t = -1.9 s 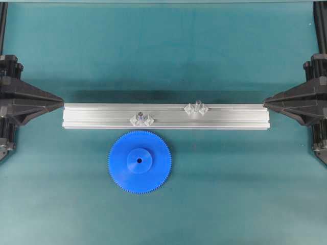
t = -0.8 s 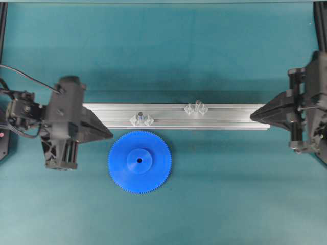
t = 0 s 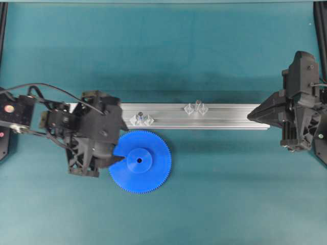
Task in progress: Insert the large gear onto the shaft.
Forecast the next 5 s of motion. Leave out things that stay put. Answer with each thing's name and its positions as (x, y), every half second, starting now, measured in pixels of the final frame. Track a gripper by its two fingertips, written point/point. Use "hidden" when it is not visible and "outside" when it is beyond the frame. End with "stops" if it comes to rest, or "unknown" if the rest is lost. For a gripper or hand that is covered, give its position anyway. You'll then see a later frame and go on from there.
left gripper: (128, 130)/(126, 158) (138, 141)/(135, 170) (142, 145)/(138, 175) (143, 146)/(138, 176) stops

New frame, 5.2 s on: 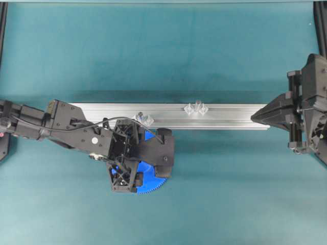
large blue gear: (139, 162) (139, 162) (139, 162) (139, 163) (139, 163) (139, 163) (143, 170) (156, 153) (176, 123) (197, 109) (203, 101)
left gripper: (142, 149)/(137, 174) (142, 149)/(137, 173) (142, 149)/(137, 173) (142, 150)/(136, 175) (142, 150)/(136, 175) (142, 150)/(136, 175) (146, 157)/(139, 181) (159, 139)/(153, 164) (180, 108)/(174, 134) (200, 94)/(195, 119) (205, 86)/(201, 112)
right gripper: (251, 117)/(251, 120) (253, 117)/(253, 119) (253, 117)/(253, 119) (254, 117)/(254, 119) (254, 117)/(254, 119) (255, 117)/(255, 119) (255, 117)/(255, 119) (256, 117)/(256, 119) (257, 117)/(257, 119) (260, 116)/(260, 118) (263, 116)/(263, 118)

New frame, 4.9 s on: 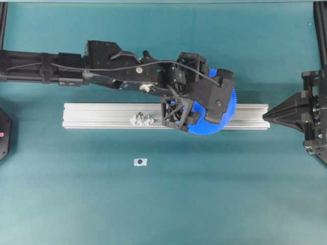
left gripper: (205, 86)/(201, 112) (205, 86)/(202, 112) (205, 86)/(202, 111) (205, 86)/(202, 112) (205, 88)/(202, 113) (204, 88)/(201, 113) (199, 87)/(196, 112) (199, 87)/(195, 112) (203, 87)/(199, 112) stops

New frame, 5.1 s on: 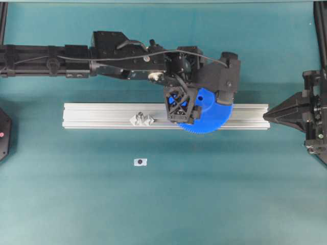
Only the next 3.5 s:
large blue gear: (200, 101) (199, 100) (198, 103) (197, 106) stops
left gripper: (202, 86)/(198, 111) (201, 84)/(198, 110) (200, 88)/(196, 114) (198, 88)/(195, 119) (178, 79)/(175, 113) (152, 67)/(150, 102) (120, 71)/(120, 104) (110, 87)/(109, 119)
right gripper: (263, 115)/(263, 118) (263, 115)/(263, 118) (263, 115)/(263, 117) (264, 115)/(264, 117) (269, 114)/(269, 117) (276, 113)/(276, 116) (278, 116)/(278, 119) (281, 110)/(281, 114)

